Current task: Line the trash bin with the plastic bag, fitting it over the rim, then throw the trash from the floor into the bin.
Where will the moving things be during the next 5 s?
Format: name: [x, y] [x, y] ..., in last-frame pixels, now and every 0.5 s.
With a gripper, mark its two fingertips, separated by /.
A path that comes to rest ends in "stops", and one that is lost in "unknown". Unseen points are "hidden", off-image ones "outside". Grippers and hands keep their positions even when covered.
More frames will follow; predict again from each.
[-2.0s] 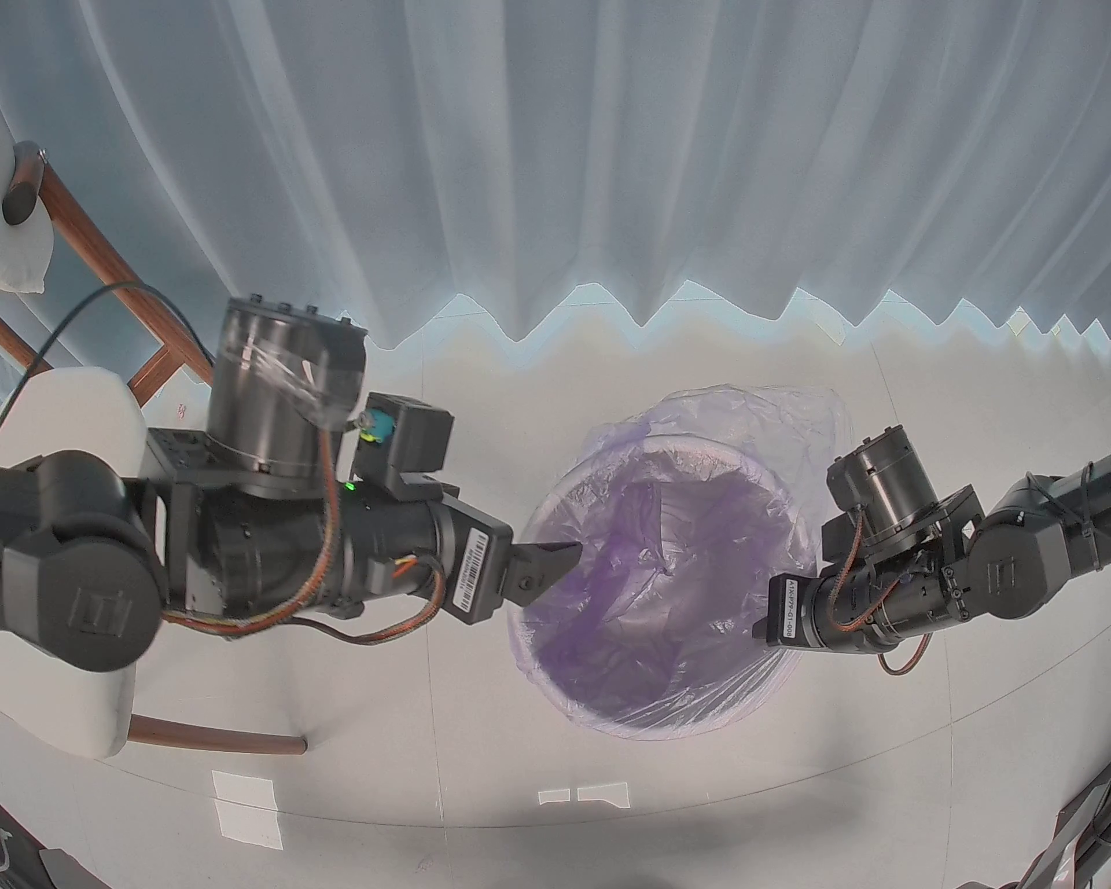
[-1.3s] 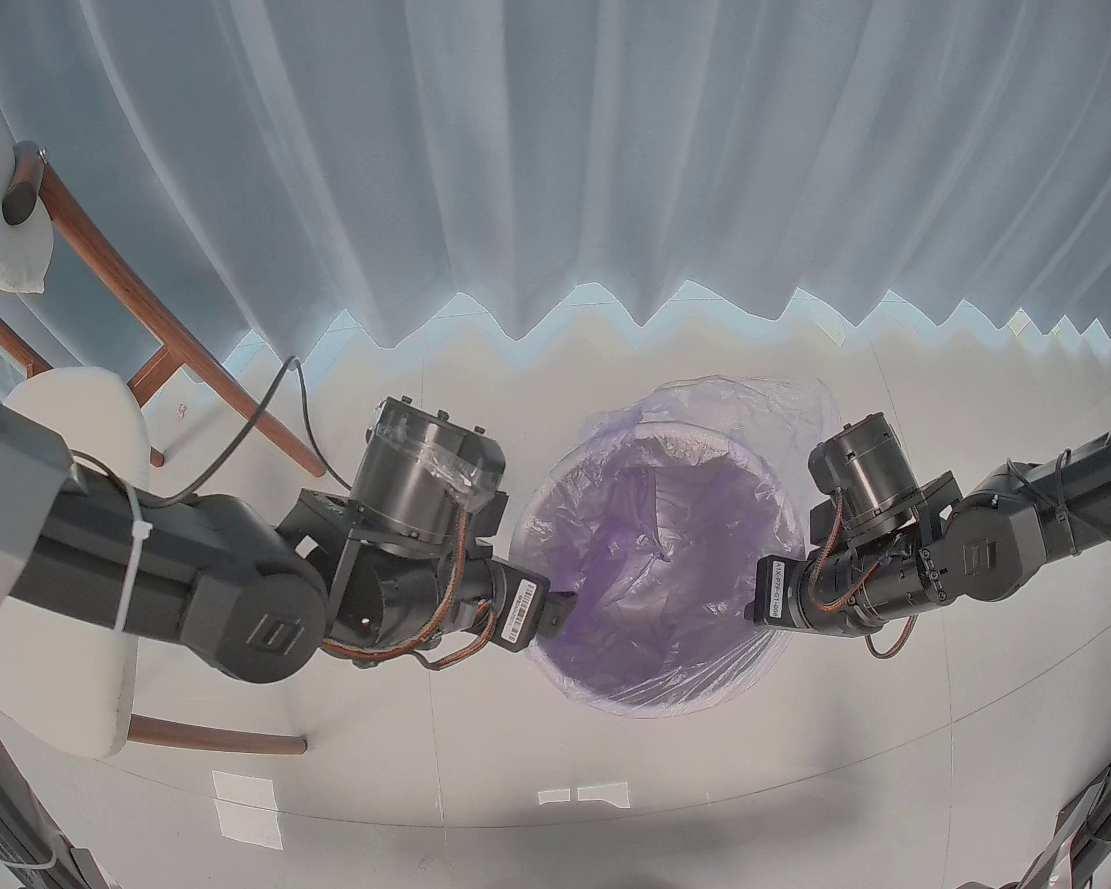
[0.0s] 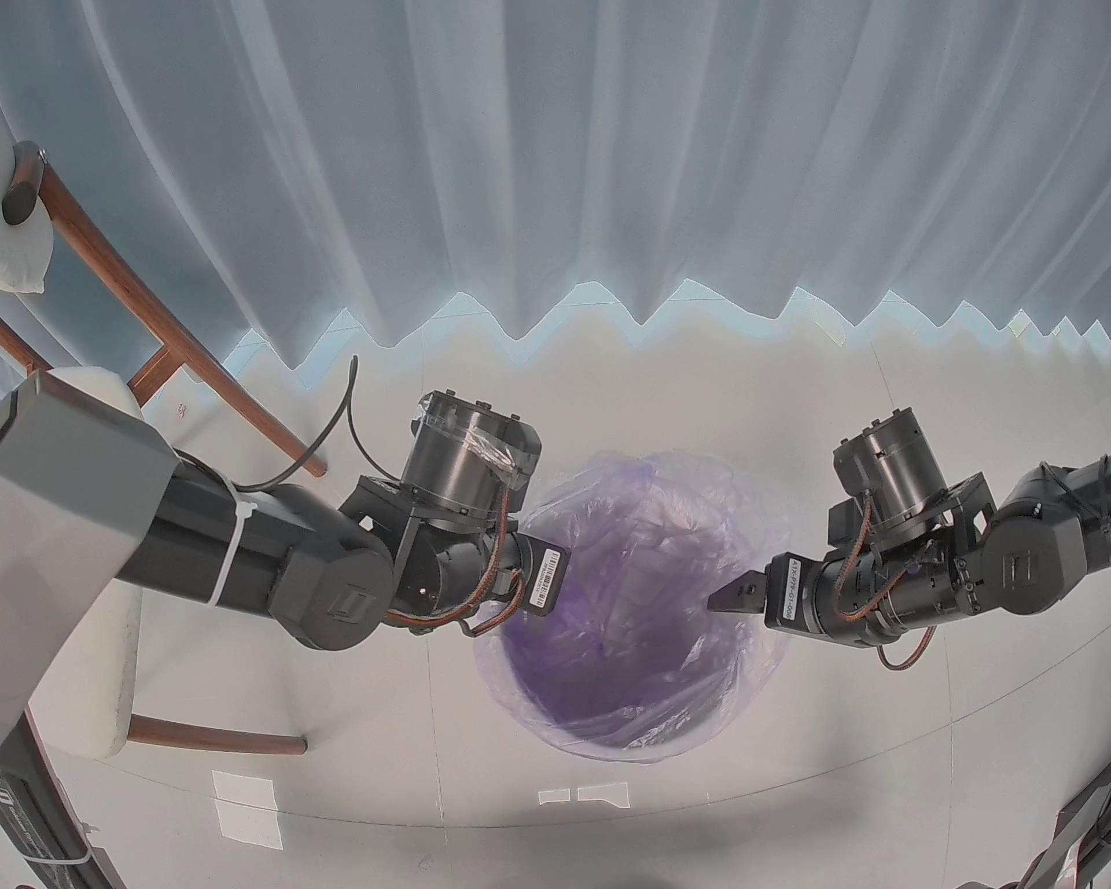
white trash bin: [623, 606] [598, 589] [551, 585] [536, 608] [550, 637] [555, 641] [554, 627] [544, 637] [552, 599] [569, 483] [604, 497]
purple plastic bag: [630, 604] [608, 587] [567, 576] [553, 594] [566, 623] [571, 625] [569, 615] [560, 630] [557, 591] [543, 475] [585, 490]
robot's left gripper: [525, 545]/[537, 550] [478, 530]/[490, 533] [421, 551]/[431, 550] [388, 517]/[394, 517] [426, 583]/[432, 583] [427, 581]/[432, 581] [417, 559]/[422, 558] [402, 560]/[406, 558] [402, 547]/[406, 545] [404, 478]/[407, 468] [456, 521]/[459, 509]
robot's right gripper: [717, 611]/[804, 631] [781, 617]/[849, 654] [840, 515]/[867, 591] [849, 447]/[843, 545] [770, 420]/[762, 514] [757, 450]/[756, 514] [764, 498]/[764, 503] [779, 494]/[779, 499] [802, 505]/[801, 586] [857, 540]/[832, 625] [852, 427]/[799, 533]

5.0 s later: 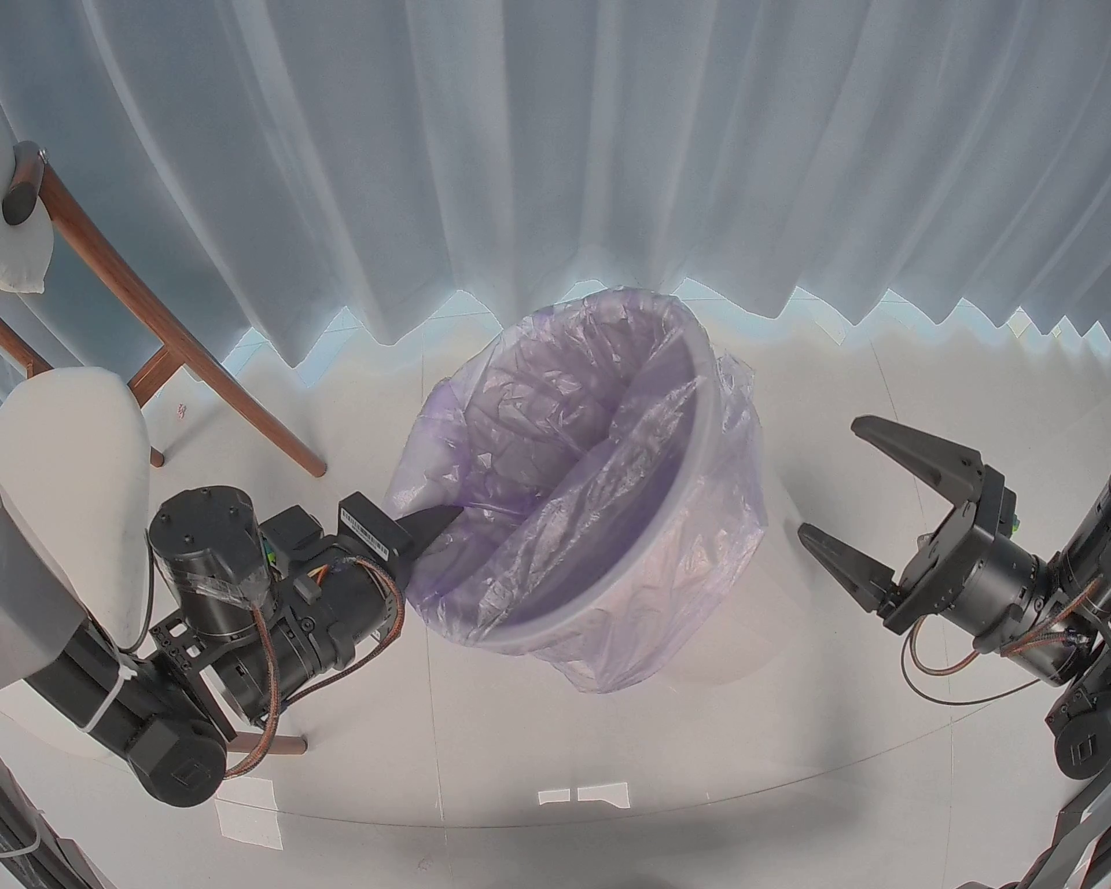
white trash bin: [604, 497] [603, 497] [601, 493] [605, 492] [608, 490] [608, 484] [606, 476] [602, 462] [594, 516] [584, 595] [592, 616]
purple plastic bag: [585, 490] [586, 491] [587, 489] [590, 486] [592, 485] [592, 486] [592, 478] [591, 463] [587, 510] [582, 580] [592, 595]
robot's left gripper: [455, 519]/[458, 508] [461, 526]/[464, 515] [460, 520]/[463, 509] [461, 521]/[464, 510] [461, 518]/[464, 506] [443, 509]/[445, 496] [436, 504]/[438, 491] [432, 492]/[434, 479] [429, 481]/[433, 470] [455, 530]/[465, 529] [486, 488]/[498, 492]
robot's right gripper: [856, 432]/[804, 536] [813, 406]/[752, 521] [835, 377]/[751, 507] [831, 378]/[745, 510] [784, 498]/[780, 505] [812, 518]/[808, 525] [818, 535]/[815, 541] [868, 487]/[809, 592] [921, 552]/[870, 643] [902, 584]/[900, 663] [894, 579]/[921, 607]

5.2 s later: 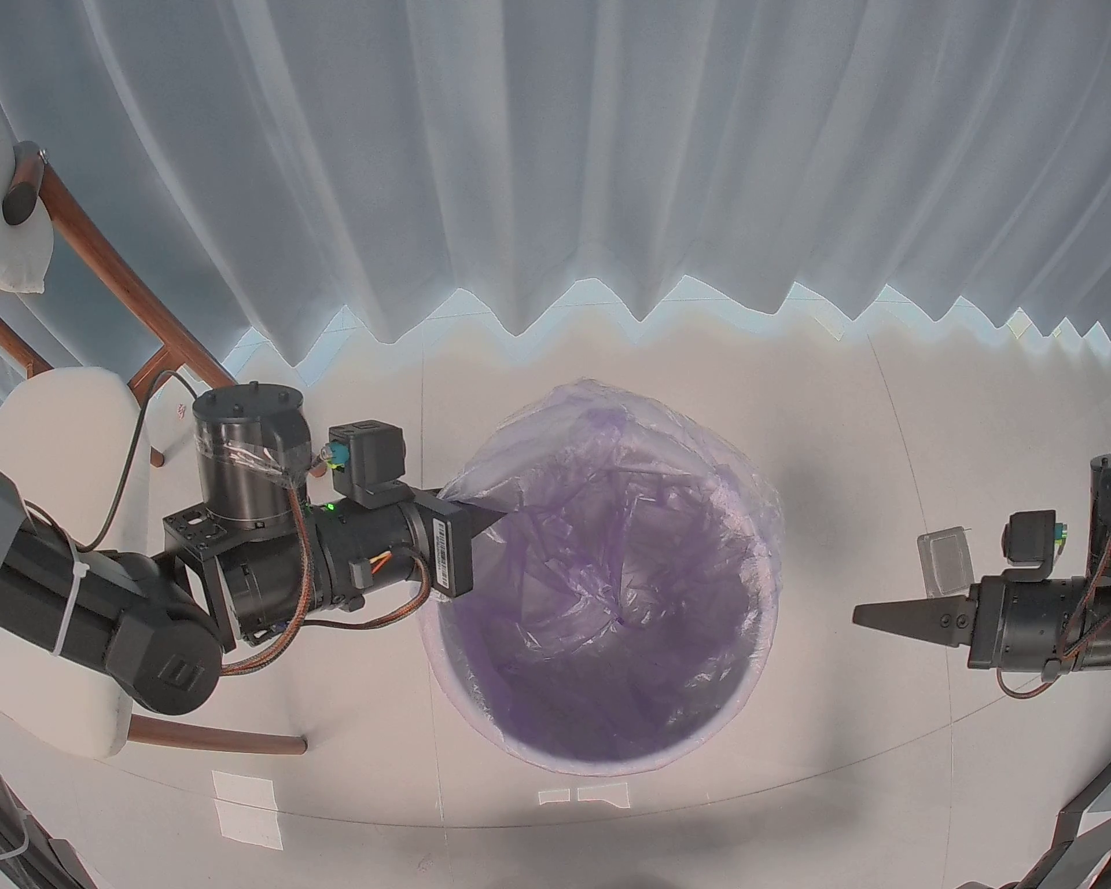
white trash bin: [602, 602] [605, 605] [606, 605] [608, 608] [611, 614] [624, 634] [636, 672] [639, 679] [637, 670] [628, 632] [630, 629]
purple plastic bag: [602, 580] [605, 583] [604, 585] [606, 588] [609, 591] [619, 606] [624, 647] [630, 659] [636, 651] [640, 600] [650, 596]
robot's left gripper: [500, 491]/[513, 496] [505, 497]/[518, 501] [504, 497]/[517, 501] [513, 499]/[527, 501] [518, 502]/[534, 506] [447, 495]/[555, 508] [405, 527]/[481, 485] [471, 592]/[560, 603] [514, 528]/[527, 416] [330, 498]/[296, 381] [451, 522]/[389, 380]
robot's right gripper: [859, 622]/[895, 626] [748, 636]/[816, 630] [707, 616]/[793, 614] [680, 618]/[762, 625] [714, 624]/[727, 625] [727, 631]/[739, 631] [754, 674]/[764, 672] [763, 664]/[772, 661] [759, 663]/[769, 661] [760, 643]/[766, 644] [776, 650]/[780, 652]

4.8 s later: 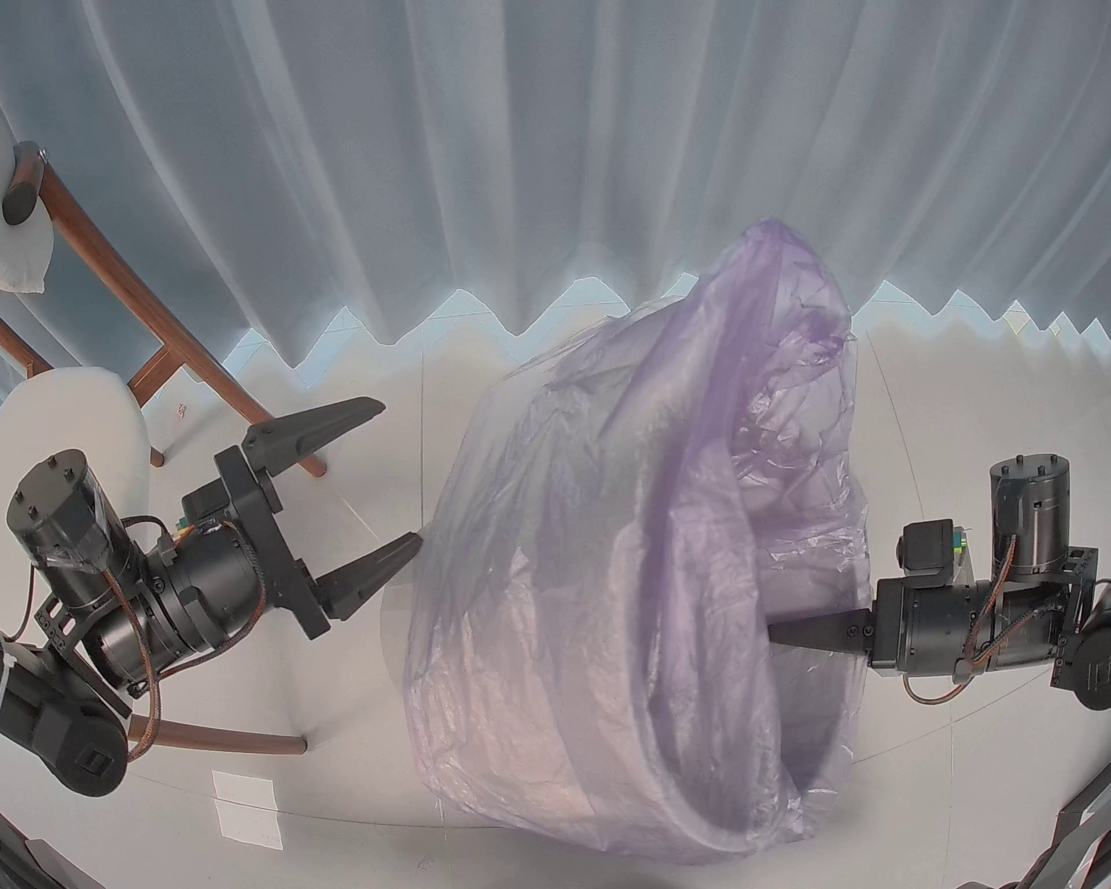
white trash bin: [628, 611] [632, 656] [634, 677] [638, 645] [639, 640] [639, 607] [654, 514] [625, 497] [600, 505] [588, 514] [583, 519]
purple plastic bag: [647, 578] [654, 623] [642, 642] [626, 624] [622, 621] [628, 594] [649, 504] [623, 488] [602, 498] [595, 508] [597, 512]
robot's left gripper: [418, 534]/[378, 405] [495, 552]/[437, 406] [499, 505]/[491, 483] [424, 544]/[422, 538] [411, 509]/[409, 503] [389, 561]/[346, 444] [290, 591]/[261, 527] [228, 530]/[278, 513] [219, 512]/[270, 497] stops
robot's right gripper: [772, 639]/[777, 641] [775, 660]/[779, 661] [774, 657]/[778, 659] [780, 600]/[782, 604] [781, 600]/[783, 604] [785, 592]/[788, 596] [785, 502]/[791, 507] [724, 494]/[733, 498] [682, 496]/[691, 500] [677, 505]/[689, 508] [668, 524]/[736, 542]

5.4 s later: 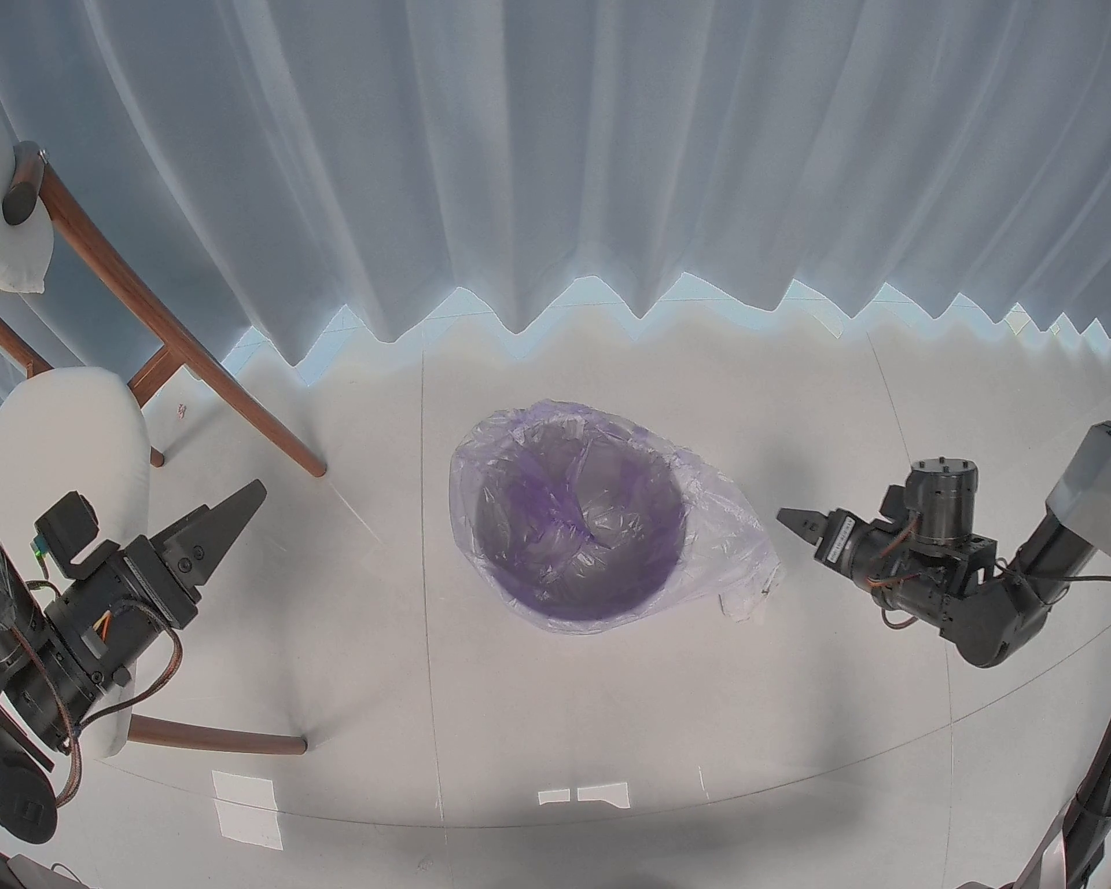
crumpled white tissue: [746, 578] [746, 578] [746, 578] [746, 578] [746, 578] [746, 578] [753, 580] [785, 572] [801, 521] [742, 486] [681, 458]
robot's left gripper: [207, 510]/[258, 490] [207, 522]/[258, 504] [205, 532]/[257, 516] [205, 533]/[256, 518] [208, 534]/[260, 518] [206, 532]/[258, 516] [201, 531]/[253, 514] [199, 515]/[251, 497] [199, 502]/[259, 494] [141, 561]/[202, 573] [118, 696]/[184, 734]
robot's right gripper: [785, 522]/[840, 554] [794, 553]/[852, 571] [745, 512]/[806, 525] [698, 587]/[762, 586] [773, 548]/[834, 555] [759, 552]/[819, 559] [765, 570]/[784, 572] [809, 578]/[814, 580] [831, 514]/[834, 519] [784, 472]/[788, 473] [702, 452]/[708, 451]

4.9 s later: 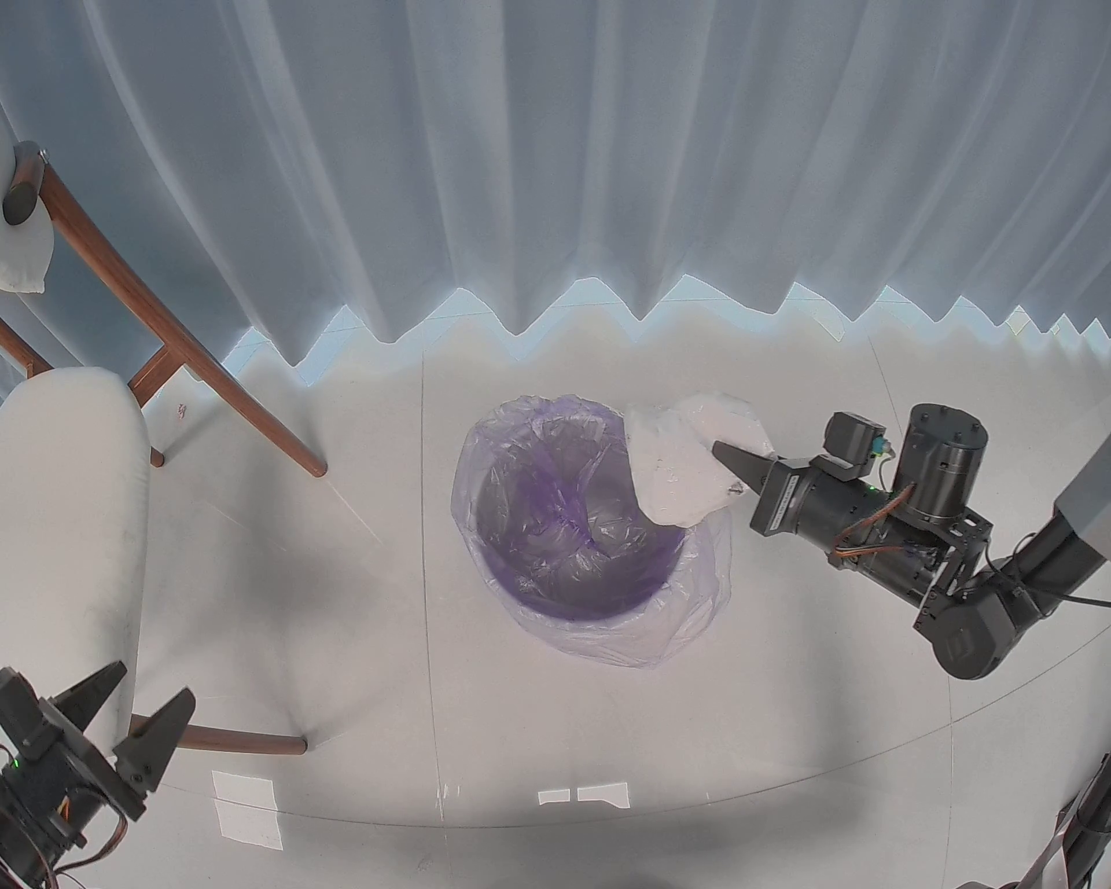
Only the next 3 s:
crumpled white tissue: [694, 458] [639, 471] [608, 514] [591, 546] stops
robot's left gripper: [123, 668]/[187, 699] [65, 742]/[137, 777] [59, 750]/[137, 791] stops
robot's right gripper: [718, 452]/[723, 452] [662, 463]/[668, 461] [625, 496]/[633, 493] [629, 468]/[701, 454] [916, 468]/[974, 477] [1024, 596]/[1074, 579] [1037, 743]/[1091, 694]

